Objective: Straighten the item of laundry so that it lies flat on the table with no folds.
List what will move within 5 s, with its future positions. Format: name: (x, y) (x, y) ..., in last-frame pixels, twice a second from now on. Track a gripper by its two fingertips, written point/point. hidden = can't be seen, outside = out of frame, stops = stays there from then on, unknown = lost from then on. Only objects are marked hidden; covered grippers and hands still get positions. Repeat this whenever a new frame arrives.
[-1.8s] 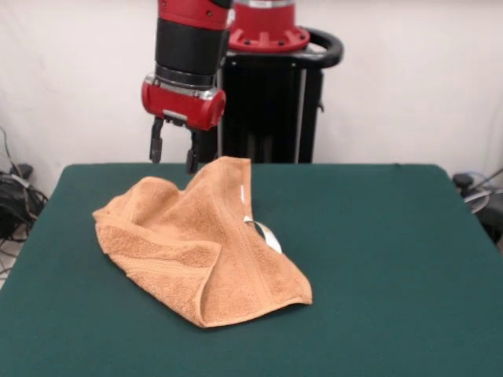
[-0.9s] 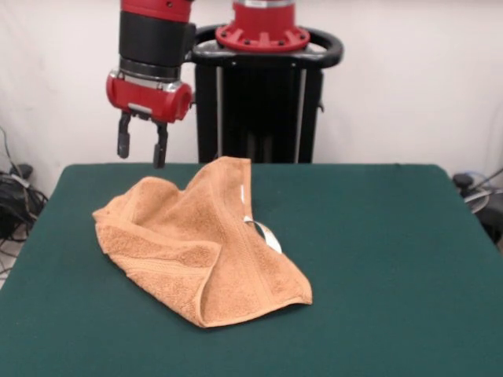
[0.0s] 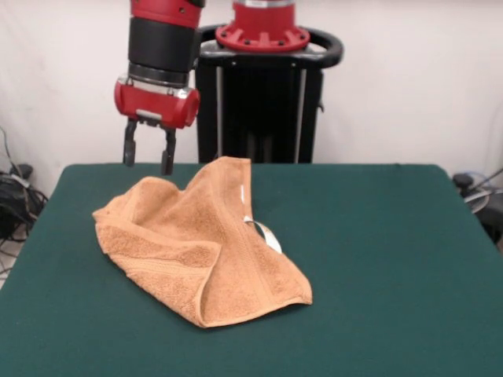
gripper: (164, 172)/(139, 166) (202, 196)/(177, 192) (247, 208)/(222, 205) (241, 189)/(217, 186) (235, 169)/(210, 165) (211, 153)/(186, 148) (208, 144)/(182, 138) (214, 138)/(188, 133) (219, 132)/(194, 127) (225, 132)/(199, 128) (244, 143)/(219, 140)

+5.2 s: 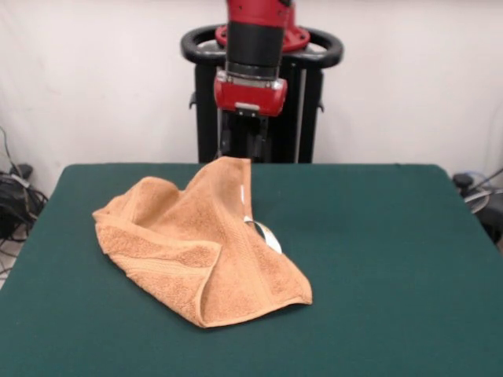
gripper: (262, 157)/(240, 155) (261, 166)/(261, 166) (254, 164)/(254, 164) (254, 169)/(254, 169) (247, 185)/(247, 185) (234, 197)/(234, 197) (228, 204)/(228, 204) (227, 210)/(227, 210) stops

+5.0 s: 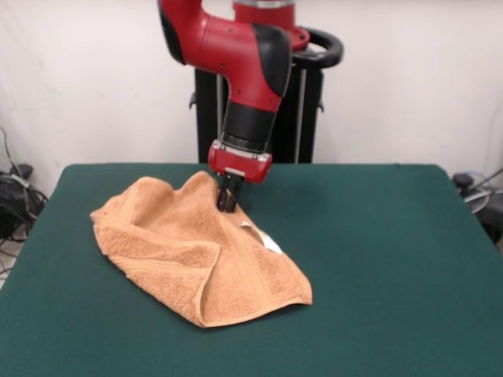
orange towel: (203, 251) (204, 253) (209, 257) (225, 258) (246, 255) stops
gripper: (229, 210)/(229, 210) (235, 212)/(235, 212) (265, 215)/(265, 215) (294, 220)/(294, 220) (318, 220)/(318, 220) (336, 203)/(336, 203) (304, 181)/(304, 181) (268, 173)/(258, 171) (259, 180)/(239, 175) (246, 197)/(225, 192) (232, 219)/(211, 213)

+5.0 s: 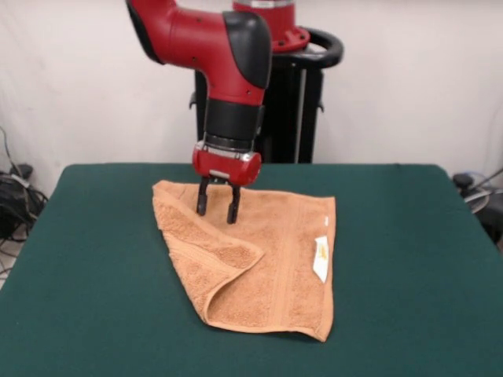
orange towel: (249, 254) (249, 254) (248, 255) (248, 255) (247, 256) (247, 256) (246, 256) (243, 256) (219, 261) (204, 265) (204, 265)
gripper: (232, 219)/(211, 213) (227, 230)/(205, 224) (222, 241)/(201, 235) (222, 244)/(201, 238) (209, 242)/(209, 242) (209, 242)/(209, 242) (204, 238)/(204, 238) (166, 225)/(166, 225) (116, 227)/(116, 227) (107, 252)/(84, 245) (116, 258)/(92, 251)

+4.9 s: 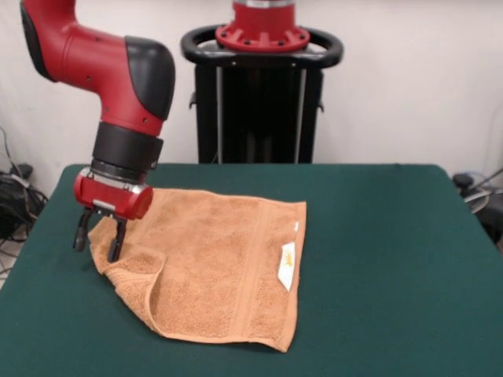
gripper: (114, 259)/(91, 252) (115, 243)/(91, 236) (99, 207)/(74, 198) (104, 199)/(86, 192) (104, 202)/(104, 202) (111, 213)/(111, 213) (130, 227)/(130, 227) (162, 246)/(162, 246) (185, 260)/(185, 260) (210, 270)/(210, 270) (226, 276)/(226, 276)

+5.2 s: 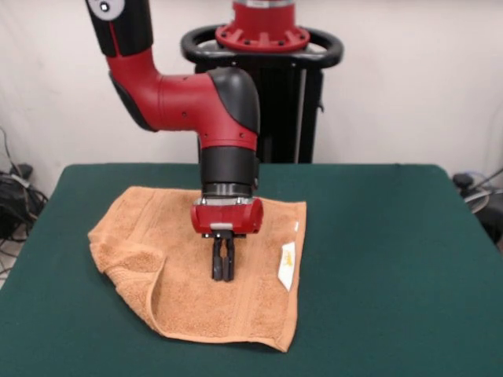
gripper: (230, 278)/(230, 278) (228, 279)/(228, 279) (226, 277)/(226, 277) (197, 269)/(197, 269) (167, 263)/(167, 263) (177, 266)/(177, 266) (179, 265)/(179, 265) (182, 275)/(182, 275) (182, 280)/(182, 280) stops

